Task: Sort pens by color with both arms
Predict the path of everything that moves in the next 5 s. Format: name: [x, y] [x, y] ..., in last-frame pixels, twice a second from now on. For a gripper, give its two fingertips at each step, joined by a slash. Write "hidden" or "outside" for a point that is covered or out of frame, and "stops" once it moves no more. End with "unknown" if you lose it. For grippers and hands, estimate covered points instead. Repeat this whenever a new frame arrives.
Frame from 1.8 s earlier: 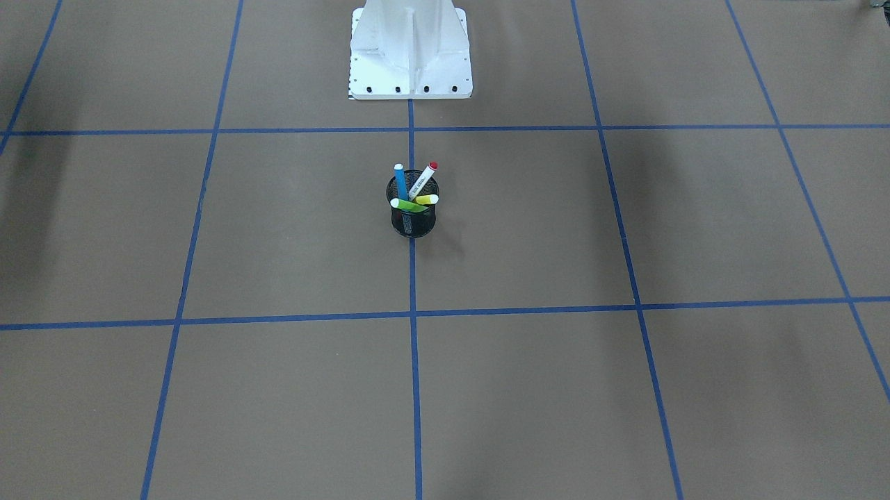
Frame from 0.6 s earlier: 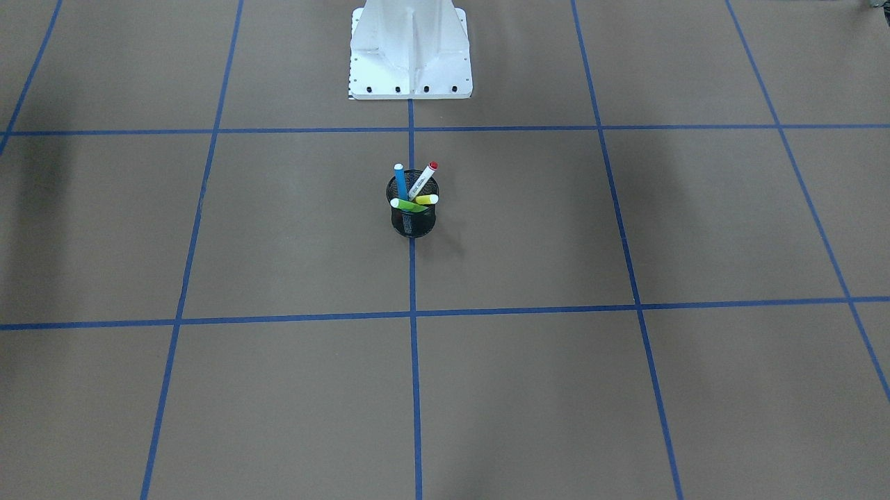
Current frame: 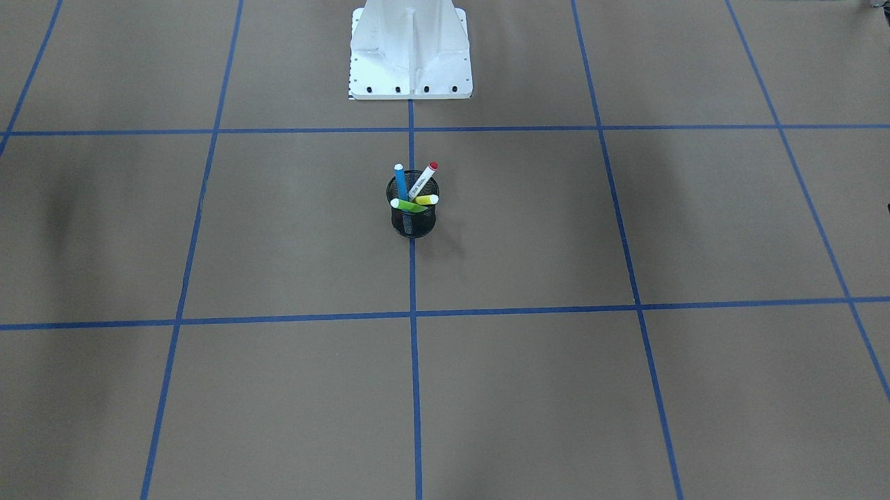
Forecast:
robot's left gripper: outside outside/[858, 226] outside/[841, 230] outside/[830, 232] stops
robot's right gripper: outside [114, 226]/[47, 249] [257, 193]/[200, 205] [340, 174]/[286, 178] [380, 162]/[326, 162] [399, 155]/[359, 156] [406, 166]/[374, 168] [406, 169]/[379, 172] [406, 168]/[383, 171] stops

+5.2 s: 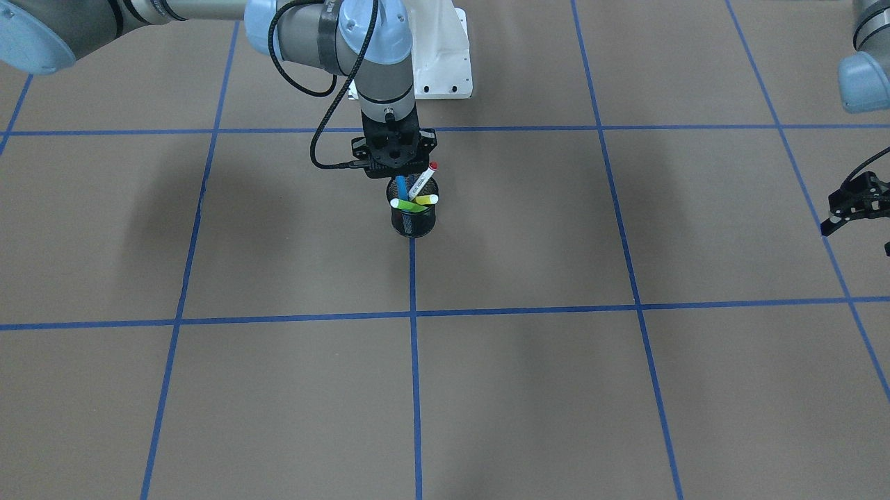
blue pen: [403, 199] [395, 180] [386, 161] [377, 169] [364, 259] [352, 350] [332, 390] [311, 411] [306, 412] stops
robot's left gripper: [884, 252]/[825, 232] [884, 252]/[825, 232] [884, 252]/[825, 232] [884, 252]/[825, 232] [884, 252]/[824, 232] [883, 252]/[823, 232] [878, 253]/[819, 233] [876, 259]/[818, 239] [876, 261]/[817, 240] [872, 262]/[813, 242] [792, 263]/[737, 250]
robot's right gripper: [403, 173]/[391, 175] [404, 166]/[394, 168] [386, 127]/[375, 128] [377, 126]/[366, 127] [378, 209]/[367, 209] [362, 313]/[351, 314] [341, 371]/[330, 371] [318, 378]/[307, 378] [314, 378]/[299, 378] [336, 372]/[282, 374] [317, 364]/[259, 367]

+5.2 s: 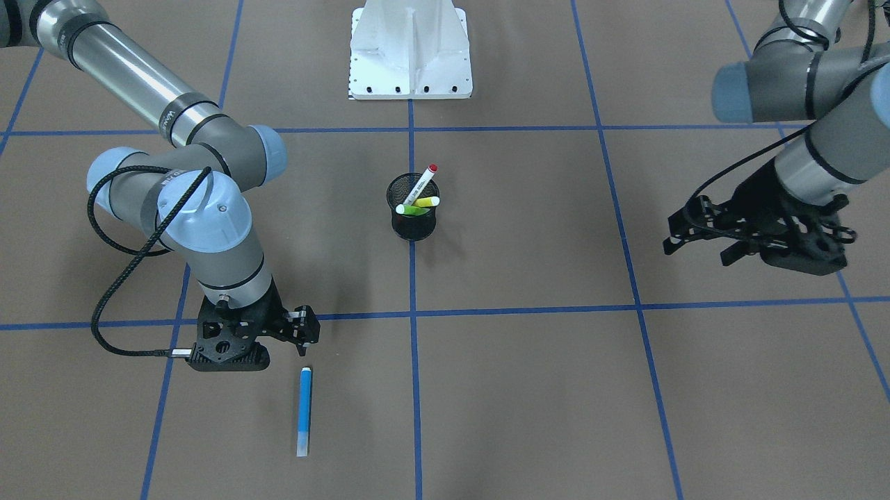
white marker with red cap: [414, 196] [414, 196] [414, 196] [414, 196] [414, 196] [415, 197] [416, 198] [411, 186] [406, 171] [403, 163] [412, 183]
robot's left gripper: [722, 261]/[669, 250] [578, 227]/[528, 217] [495, 184]/[446, 175] [449, 165]/[416, 158] [443, 168]/[416, 162] [434, 170]/[415, 166] [429, 169]/[419, 167] [422, 158]/[413, 156] [416, 139]/[407, 136] [420, 125]/[410, 121] [429, 145]/[419, 141]
robot's right gripper: [302, 352]/[244, 354] [254, 329]/[194, 335] [237, 327]/[177, 334] stops

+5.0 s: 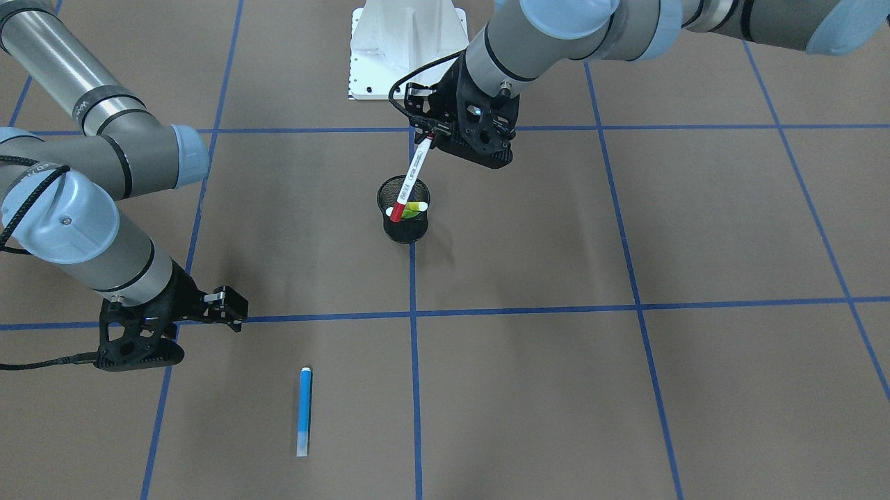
white marker with red cap: [412, 179] [414, 242] [393, 326] [369, 365] [348, 388] stops
robot's left gripper: [429, 143]/[418, 139] [430, 202]/[419, 199] [407, 282]/[396, 280] [376, 341]/[365, 340] [354, 348]/[344, 348] [349, 353]/[337, 352] [356, 355]/[330, 353] [363, 344]/[307, 339] [422, 312]/[365, 305] [538, 262]/[481, 248] [619, 232]/[564, 212]
robot's right gripper: [237, 327]/[177, 335] [230, 325]/[170, 333] [228, 326]/[169, 333] [226, 326]/[166, 333] [227, 326]/[167, 332] [228, 325]/[168, 332] [229, 325]/[170, 332] [236, 322]/[176, 330] [243, 310]/[183, 319] [287, 274]/[230, 280] [354, 223]/[301, 233]

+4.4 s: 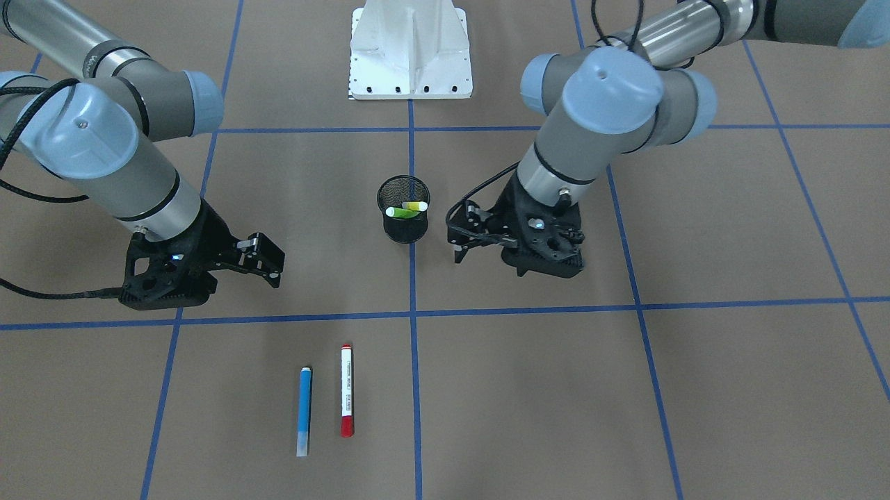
green pen: [405, 212] [405, 212] [405, 212] [405, 212] [405, 212] [405, 212] [405, 210] [405, 206] [406, 201] [396, 245] [387, 289]
robot's left gripper: [516, 271]/[460, 258] [612, 234]/[557, 214] [634, 232]/[580, 211] stops
robot's right gripper: [276, 283]/[218, 289] [344, 230]/[290, 238] [391, 200]/[343, 213] [404, 205]/[370, 215] [406, 216]/[377, 224] [405, 214]/[382, 220] [403, 212]/[386, 217] [401, 210]/[392, 213] [399, 200]/[389, 203] [381, 190]/[369, 194] [366, 236]/[353, 238]

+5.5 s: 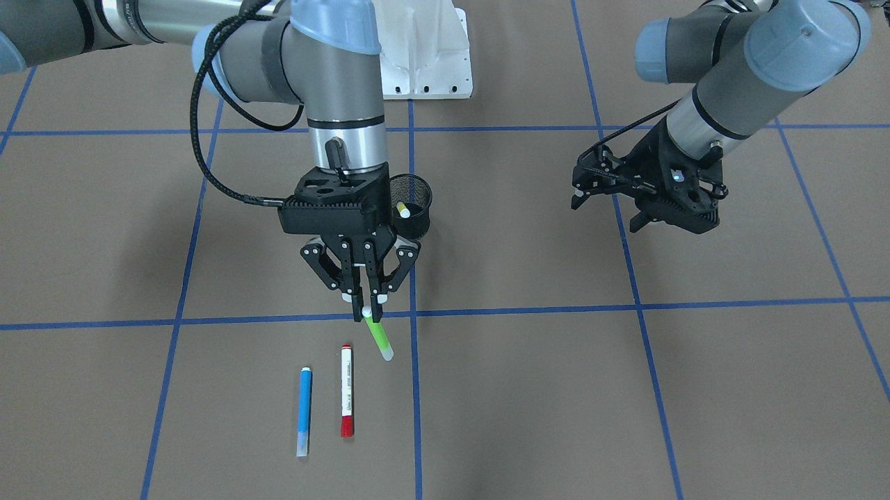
green pen: [377, 335] [382, 365] [388, 396] [386, 405] [378, 394] [369, 382] stops
robot's left gripper: [628, 228]/[575, 206] [629, 229]/[576, 207] [629, 229]/[576, 208] [624, 224]/[572, 201] [622, 222]/[570, 200] [611, 215]/[558, 197] [548, 204]/[493, 192] [477, 218]/[420, 211] [433, 221]/[381, 219] [421, 218]/[388, 218] [417, 218]/[392, 218]
robot's right gripper: [376, 316]/[362, 316] [390, 382]/[377, 380] [394, 402]/[382, 399] [398, 400]/[368, 392] [416, 400]/[364, 387] [399, 399]/[335, 391] [306, 370]/[238, 374] [208, 332]/[140, 347] [189, 326]/[122, 342] stops

